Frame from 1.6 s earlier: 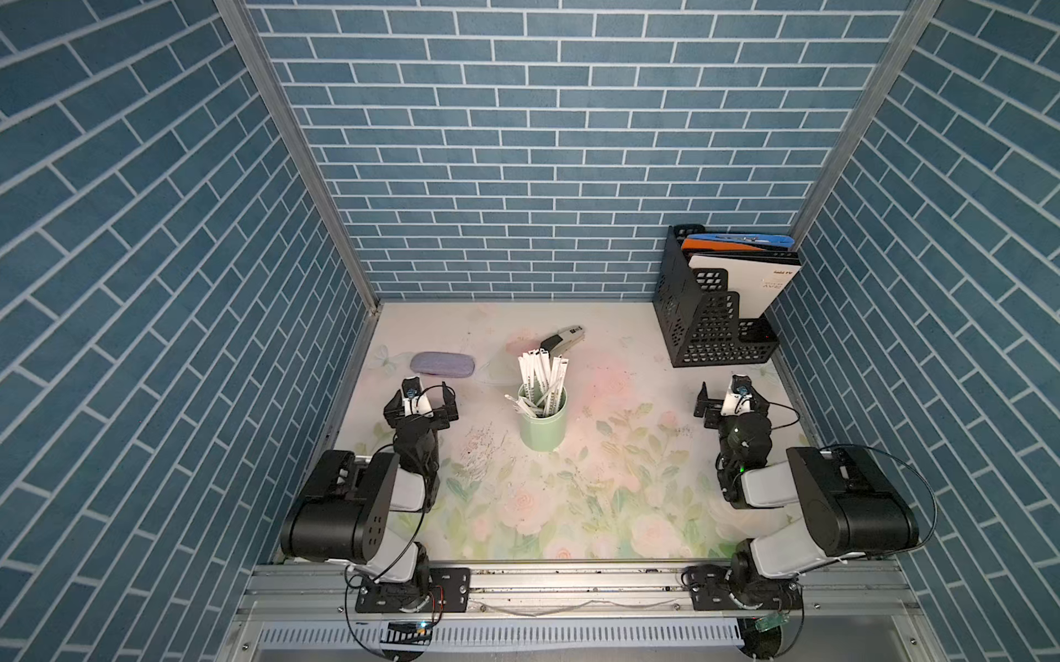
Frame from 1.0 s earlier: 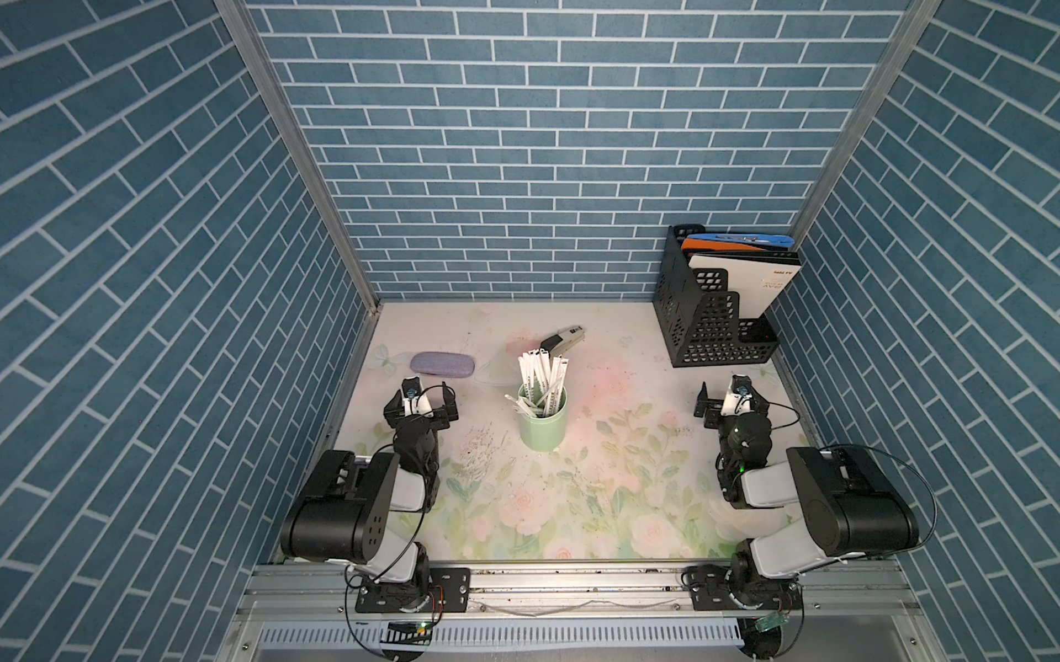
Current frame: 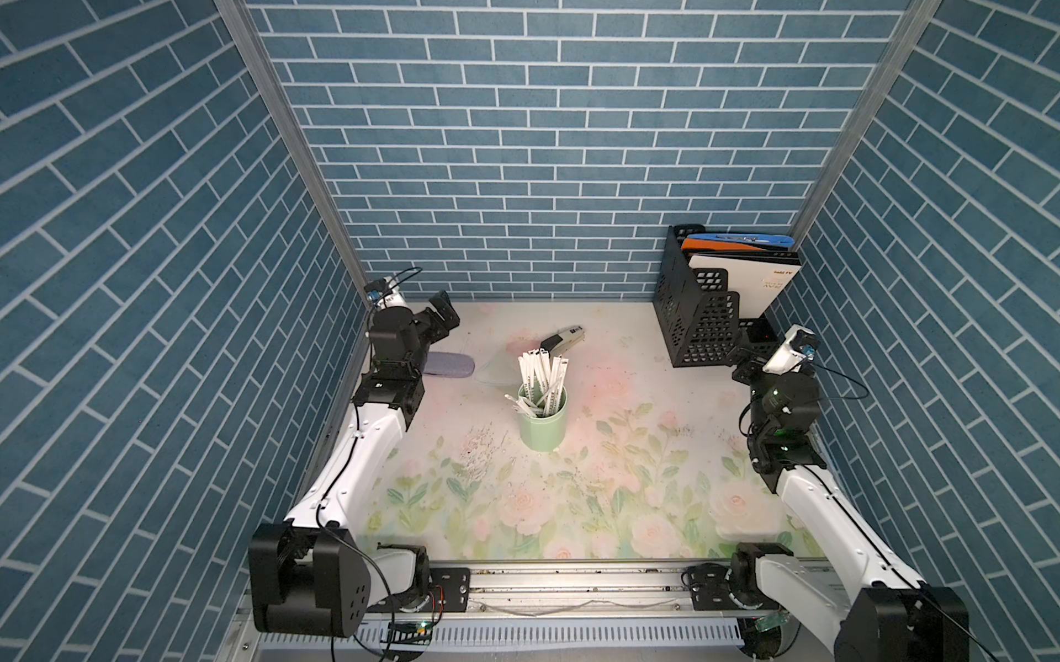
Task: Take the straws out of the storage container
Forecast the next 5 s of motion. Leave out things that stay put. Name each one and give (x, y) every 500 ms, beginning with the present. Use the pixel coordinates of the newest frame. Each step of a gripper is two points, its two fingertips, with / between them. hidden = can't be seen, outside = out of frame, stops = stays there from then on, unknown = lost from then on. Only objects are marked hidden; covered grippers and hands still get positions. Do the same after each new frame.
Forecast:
white paper-wrapped straw: (543, 402) (543, 402) (543, 402) (543, 402) (543, 402) (543, 401) (542, 395) (538, 374) (596, 313) (621, 401) (613, 435)
left gripper: (429, 303)/(446, 291) (440, 322)/(457, 312) (449, 338)/(467, 328) stops
right gripper: (737, 329)/(762, 323) (634, 370)/(651, 362) (550, 401)/(560, 393) (543, 392)/(553, 387) (543, 389)/(551, 385) (546, 384)/(551, 381) (550, 375)/(553, 373) (552, 353)/(555, 349) (601, 296)/(606, 295) (621, 367)/(624, 367) (613, 401)/(616, 401)

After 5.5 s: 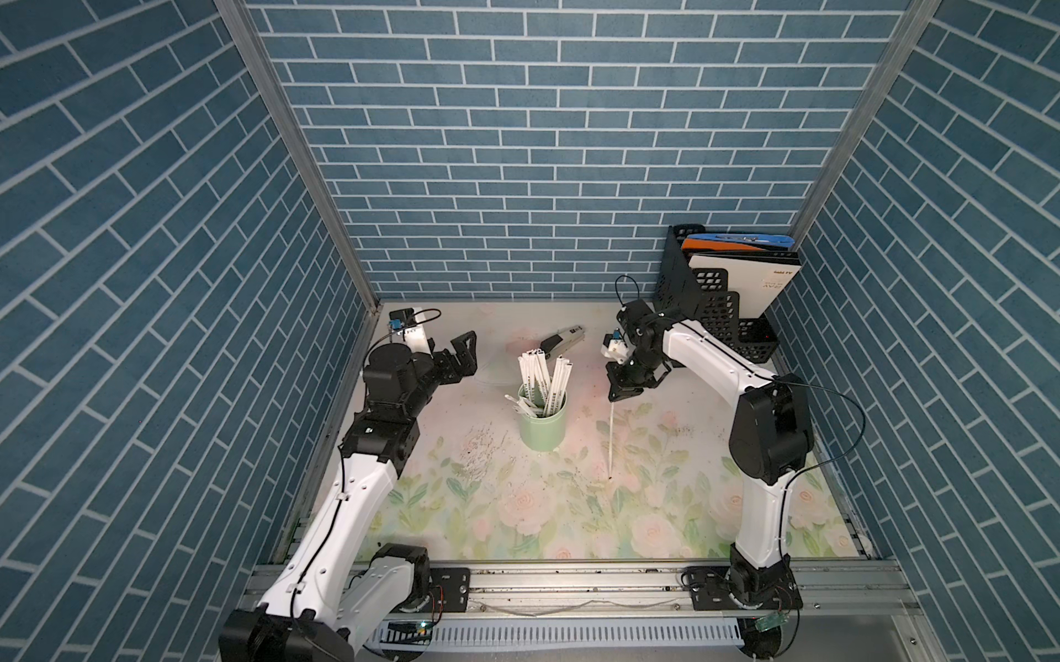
left gripper: (454, 341)/(474, 331) (455, 341)/(477, 333) (464, 344)/(485, 335) (465, 344)/(487, 336) (473, 348)/(495, 341) (482, 354)/(505, 347) (492, 359)/(515, 353) stops
right gripper: (609, 399)/(613, 399) (608, 399)/(613, 399) (606, 406)/(618, 404) (584, 403)/(594, 396) (572, 396)/(582, 388) (565, 389)/(575, 381) (558, 382)/(568, 374) (555, 379)/(561, 372) (556, 377)/(560, 376) (561, 369)/(565, 367) (558, 371)/(564, 366)

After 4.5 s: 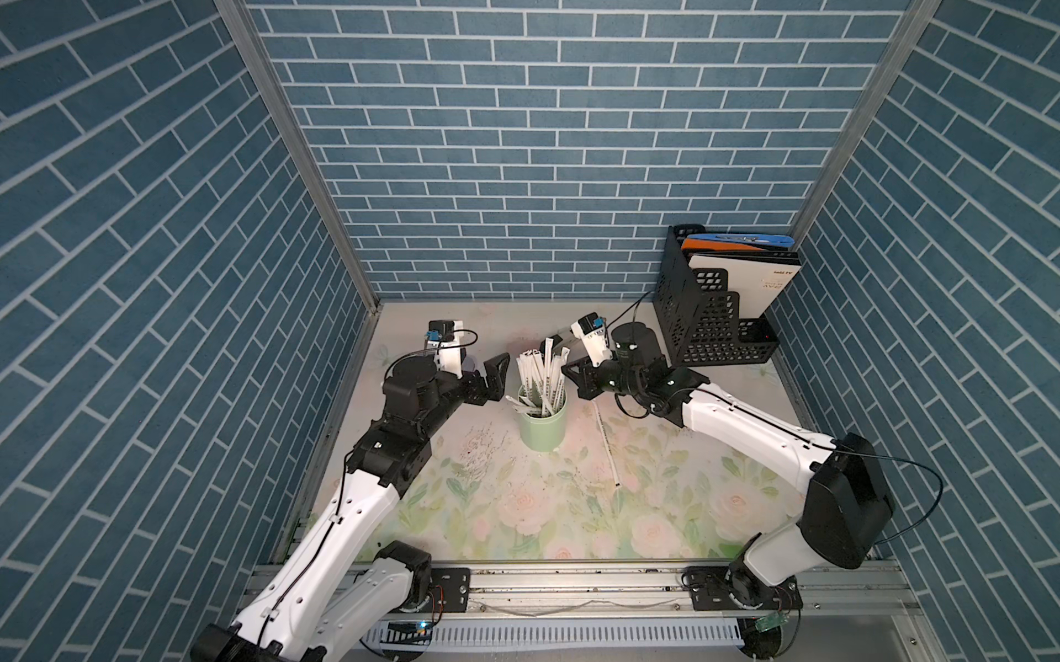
white paper-wrapped straw: (553, 389) (552, 393) (552, 396) (552, 397) (552, 397) (552, 397) (553, 396) (556, 379) (561, 354) (608, 353) (638, 410)
right gripper: (561, 369)/(565, 367) (558, 371)/(564, 366) (554, 374)/(562, 367) (552, 382)/(560, 375) (554, 382)/(559, 378) (556, 382)/(559, 379) (560, 381)/(563, 377) (561, 359)/(565, 357) (568, 331)/(571, 330) (608, 328)/(612, 328) (633, 379)/(638, 379)

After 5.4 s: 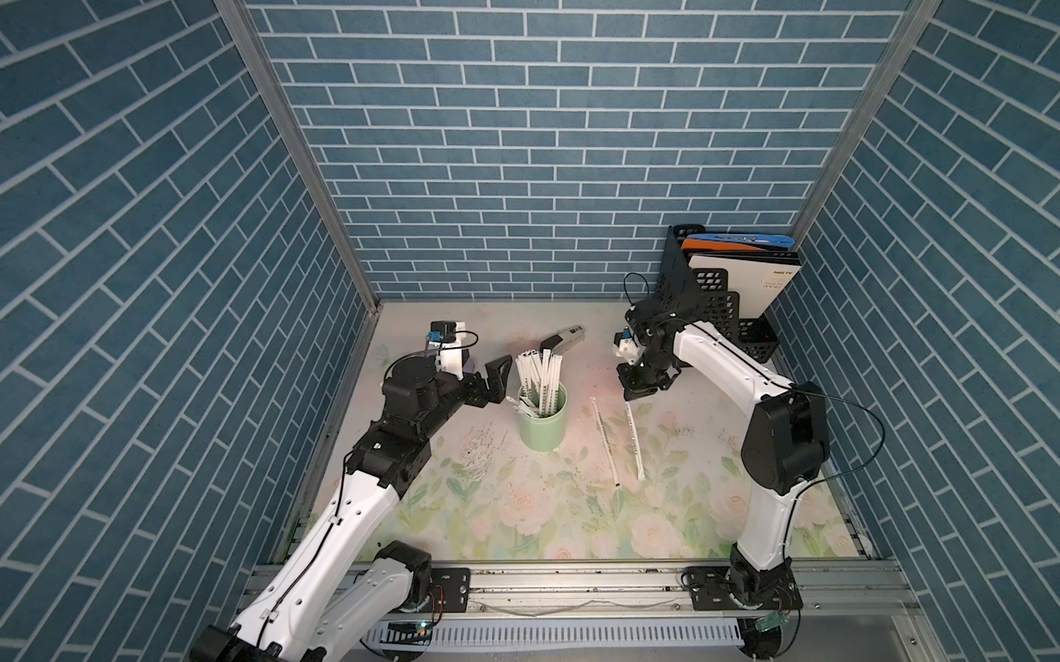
right gripper: (626, 399)/(631, 399) (618, 405)/(623, 405) (618, 407)/(623, 407) (615, 410)/(627, 408) (600, 401)/(611, 394) (558, 413)/(568, 405) (536, 412)/(545, 403) (529, 414)/(538, 406) (526, 413)/(531, 407) (527, 410)/(530, 407) (532, 395)/(535, 392)

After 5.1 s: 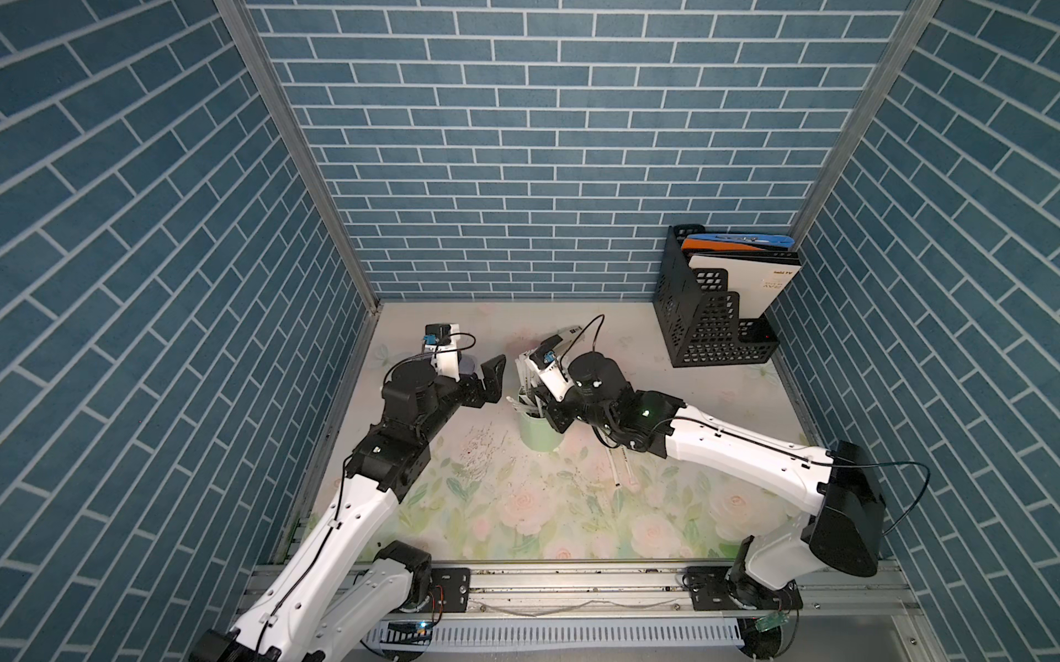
white paper-wrapped straw: (540, 402) (553, 337) (589, 330) (643, 401) (643, 430) (637, 436) stops
right gripper: (533, 392)/(537, 389) (552, 317)/(556, 314) (587, 302)/(592, 301) (636, 370)/(641, 370) (633, 394)/(638, 394) (626, 401)/(631, 401) (624, 401)/(632, 401) (622, 402)/(634, 401) (614, 396)/(627, 393) (584, 381)/(594, 374) (565, 375)/(575, 368)

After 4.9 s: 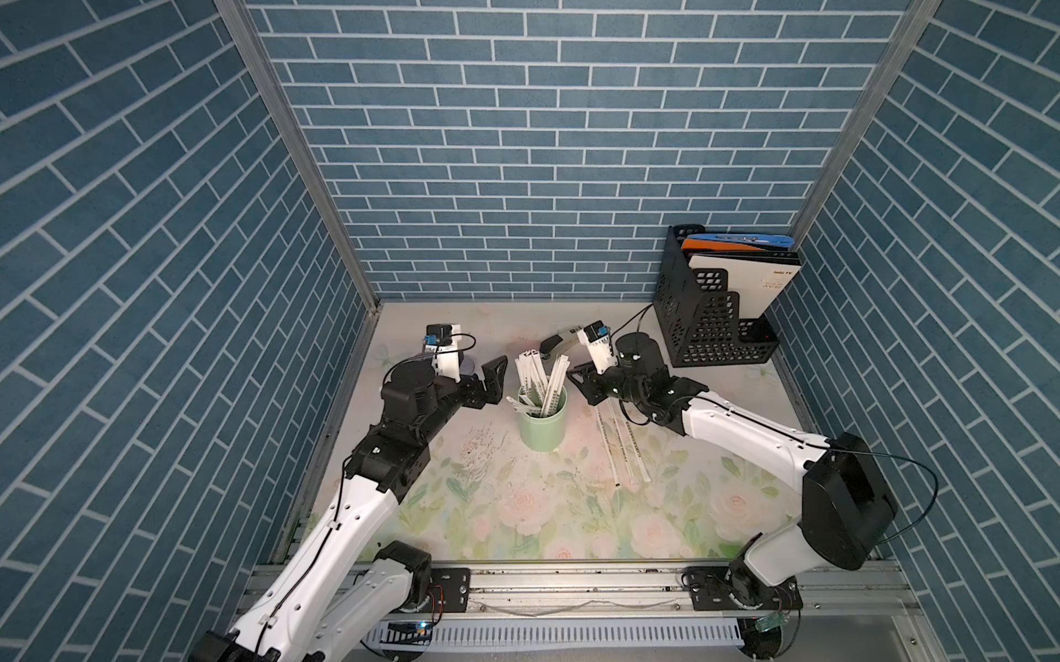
white paper-wrapped straw: (553, 396) (553, 396) (553, 396) (553, 394) (553, 389) (554, 381) (567, 362) (586, 336) (619, 357) (652, 417) (655, 428)
right gripper: (566, 374)/(576, 367) (562, 377)/(572, 370) (558, 378)/(566, 373) (557, 374)/(562, 371) (559, 367)/(563, 365) (561, 357)/(564, 355) (573, 336)/(577, 334) (593, 308)/(597, 306) (621, 328)/(626, 327) (646, 388)/(651, 388) (645, 397)/(650, 397)

